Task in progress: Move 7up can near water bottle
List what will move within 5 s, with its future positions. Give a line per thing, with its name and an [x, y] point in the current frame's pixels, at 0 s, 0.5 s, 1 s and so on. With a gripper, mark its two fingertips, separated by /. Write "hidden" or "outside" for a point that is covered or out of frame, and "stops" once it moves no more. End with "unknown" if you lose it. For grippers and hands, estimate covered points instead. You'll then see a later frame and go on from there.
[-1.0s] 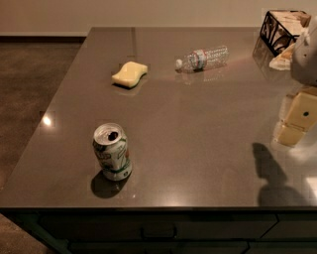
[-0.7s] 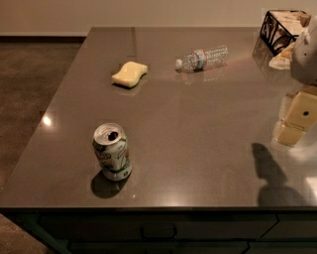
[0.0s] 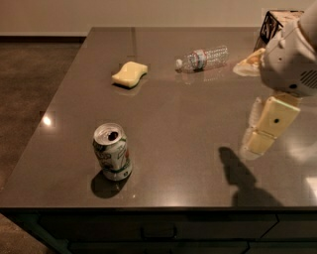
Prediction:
green and silver 7up can: [112, 152] [112, 152] [112, 152] [112, 152] [112, 152] [112, 152] [113, 152] [116, 144] [125, 127] [140, 101] [146, 93]
robot gripper: [247, 155]/[235, 70] [206, 167]/[196, 80] [176, 177]/[169, 90] [151, 185]/[147, 99] [127, 190]/[129, 106] [108, 190]/[117, 107] [95, 180]/[106, 116] [99, 158]/[106, 121] [109, 133]/[116, 105] [125, 102]/[132, 81] [131, 94]/[138, 73]

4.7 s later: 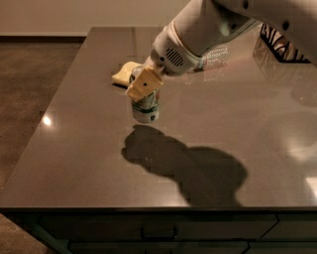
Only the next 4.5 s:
green and silver 7up can: [145, 95] [146, 93] [157, 84] [173, 72] [194, 62] [207, 57] [213, 57] [214, 58] stops
robot gripper: [130, 95]/[137, 74] [131, 93]/[139, 73] [141, 83]/[149, 65] [158, 70]/[166, 54] [178, 59]/[187, 45] [193, 53]/[200, 41] [199, 52]/[206, 41] [201, 53]/[208, 42] [204, 54]/[211, 43] [204, 54]/[211, 43]

